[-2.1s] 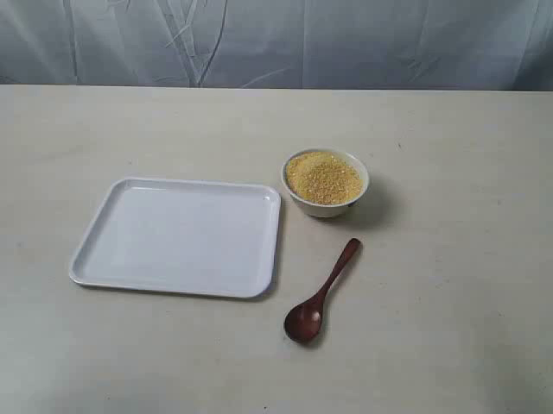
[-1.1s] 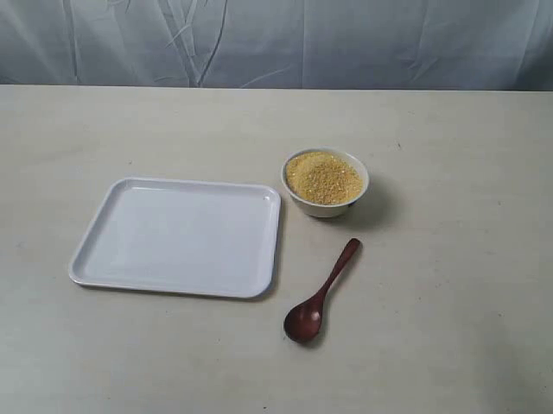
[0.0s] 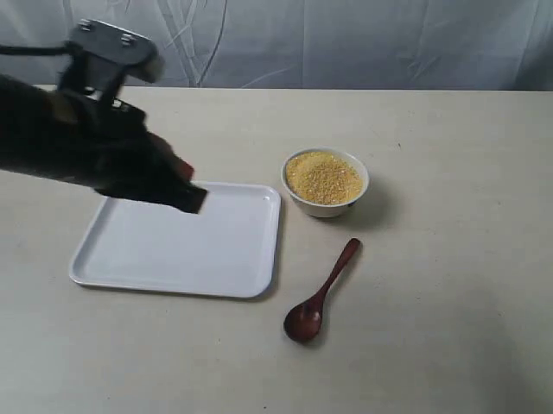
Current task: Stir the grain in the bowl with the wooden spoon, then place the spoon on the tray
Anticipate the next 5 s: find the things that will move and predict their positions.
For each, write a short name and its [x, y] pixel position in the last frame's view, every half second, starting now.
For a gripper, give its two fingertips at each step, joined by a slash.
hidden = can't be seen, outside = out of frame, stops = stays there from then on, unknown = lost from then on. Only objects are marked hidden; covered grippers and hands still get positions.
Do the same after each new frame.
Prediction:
dark wooden spoon: [320, 296] [320, 296] [319, 293] [337, 240] [348, 135] [317, 120] [300, 151] [308, 169] [314, 174] stops
robot's left gripper: [186, 176]/[187, 176] [339, 247]/[340, 248] [328, 267]/[353, 285] [347, 250]/[355, 255] [335, 75]/[344, 70] [301, 113]/[306, 106] [286, 150]/[291, 143] [287, 160]/[303, 138] [275, 100]/[303, 83] [249, 149]/[269, 127] [251, 162]/[266, 128]

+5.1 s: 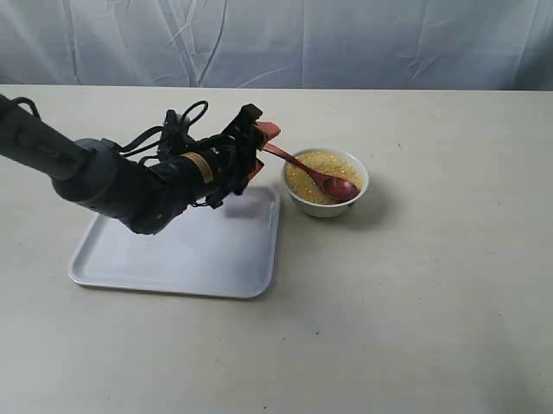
dark wooden spoon: [314, 173] [314, 174] [314, 172] [322, 159] [324, 142] [318, 116] [318, 122] [315, 140] [312, 138] [309, 136] [307, 133]
robot's left gripper: [260, 161]/[275, 128] [272, 154]/[282, 132] [277, 141]/[279, 135] [284, 115]/[286, 109] [289, 94]/[291, 89] [299, 63]/[305, 61] [321, 55]/[328, 57] [331, 92]/[338, 94] [322, 66]/[329, 68] [319, 88]/[326, 89] [304, 86]/[311, 86]

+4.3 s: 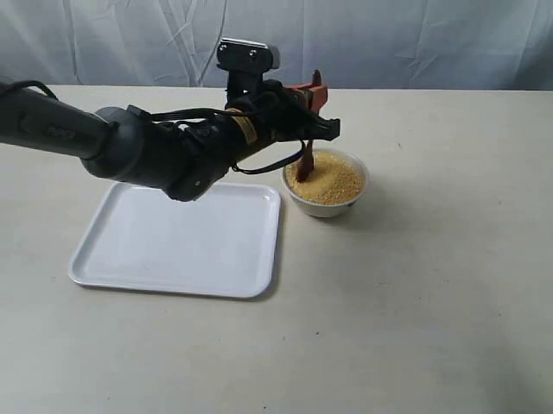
dark wooden spoon: [309, 137] [308, 134] [306, 131] [304, 128] [287, 121] [271, 115] [254, 109] [213, 172] [180, 226] [182, 240] [183, 240]
robot's left gripper: [319, 93]/[326, 94] [310, 63]/[316, 64] [314, 77]/[321, 76] [308, 79]/[315, 80] [312, 91]/[318, 91] [307, 67]/[314, 67] [241, 40]/[248, 37] [149, 159]/[152, 152] [130, 201]/[134, 191] [132, 201]/[157, 174] [51, 211]/[51, 211]

